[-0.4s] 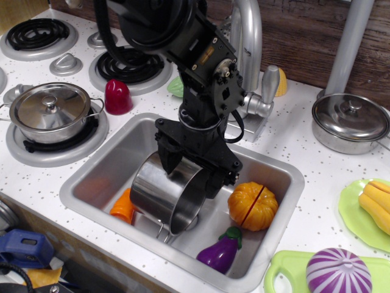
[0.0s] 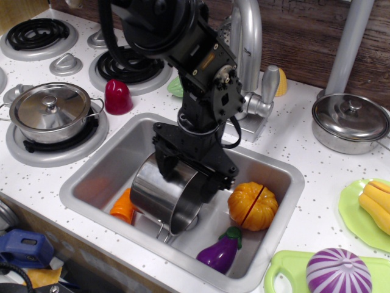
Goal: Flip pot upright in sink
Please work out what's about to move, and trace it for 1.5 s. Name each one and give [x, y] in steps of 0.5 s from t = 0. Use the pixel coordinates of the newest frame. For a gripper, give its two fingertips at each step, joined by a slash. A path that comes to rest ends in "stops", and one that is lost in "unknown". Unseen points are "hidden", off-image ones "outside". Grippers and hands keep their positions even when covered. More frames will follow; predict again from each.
tall steel pot: [169, 193] [169, 193] [167, 191] [162, 188]
black robot gripper: [166, 178]/[205, 202] [163, 168]/[190, 202] [156, 160]/[179, 192] [150, 155]/[168, 176]

